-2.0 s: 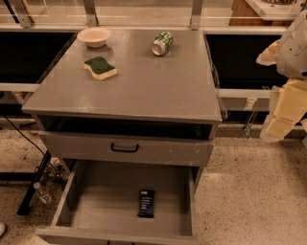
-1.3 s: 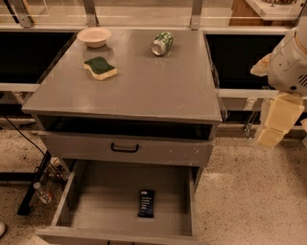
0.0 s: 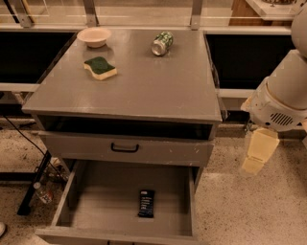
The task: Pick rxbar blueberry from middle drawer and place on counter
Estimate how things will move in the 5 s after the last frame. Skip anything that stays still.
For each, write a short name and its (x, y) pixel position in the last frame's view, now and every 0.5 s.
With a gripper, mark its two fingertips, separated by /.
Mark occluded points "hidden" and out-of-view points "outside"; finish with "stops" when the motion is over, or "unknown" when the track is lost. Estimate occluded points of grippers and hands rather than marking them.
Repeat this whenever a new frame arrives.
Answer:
robot gripper with yellow fingers: (247, 174)/(242, 108) (237, 173)/(243, 114) (234, 176)/(247, 118) (233, 176)/(247, 121) (234, 180)/(249, 128) (229, 188)/(245, 137) (224, 195)/(241, 146) (212, 193)/(233, 148) (209, 194)/(231, 150) (207, 195)/(229, 152) (208, 198)/(230, 155)

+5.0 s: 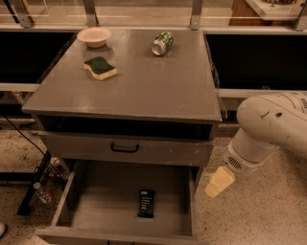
robot gripper with yellow fingers: (208, 198)/(230, 155) (209, 204)/(230, 160) (211, 211)/(228, 165) (203, 211)/(219, 168) (200, 213)/(214, 170) (199, 216)/(210, 172) (198, 219)/(207, 174) (204, 224)/(206, 177) (205, 225)/(206, 178) (204, 226)/(201, 180) (200, 225)/(189, 184)

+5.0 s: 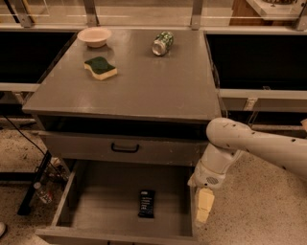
robot gripper with yellow fingers: (200, 225)/(189, 184) (211, 240)/(202, 191) (215, 243)/(206, 193) (209, 243)/(195, 198) (201, 243)/(186, 198) (194, 243)/(180, 197) (187, 241)/(177, 197) (183, 241)/(177, 197) (178, 242)/(179, 198) (176, 242)/(179, 199) (163, 238)/(170, 197)

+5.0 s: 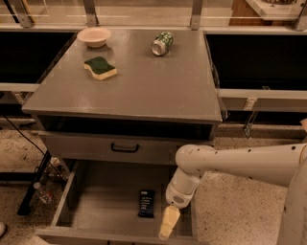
robot gripper with yellow fingers: (163, 238)/(170, 197) (160, 238)/(168, 198) (157, 237)/(167, 199) (155, 236)/(166, 199) (153, 235)/(166, 199) (152, 233)/(167, 198) (152, 232)/(168, 198) (151, 232)/(171, 197) (146, 233)/(179, 197) (145, 231)/(180, 198) (148, 230)/(184, 199)

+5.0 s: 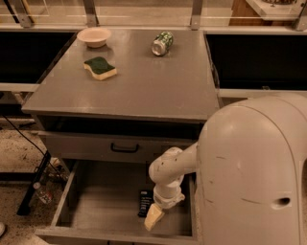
robot gripper with yellow fingers: (148, 230)/(184, 199) (146, 230)/(182, 199) (145, 229)/(181, 200) (144, 230)/(180, 201) (145, 231)/(182, 203) (146, 233)/(184, 205) (139, 229)/(178, 203) (139, 229)/(178, 205) (142, 233)/(181, 208) (145, 233)/(185, 208) (149, 232)/(188, 208)

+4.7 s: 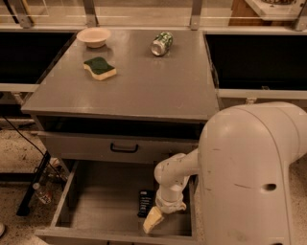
robot gripper with yellow fingers: (146, 233)/(186, 208) (150, 232)/(190, 208) (158, 230)/(200, 207) (168, 226)/(213, 206) (168, 225)/(214, 206) (163, 225)/(210, 205) (158, 224)/(205, 205) (159, 223)/(207, 206) (167, 219)/(215, 204) (179, 213)/(226, 200) (189, 207)/(234, 197)

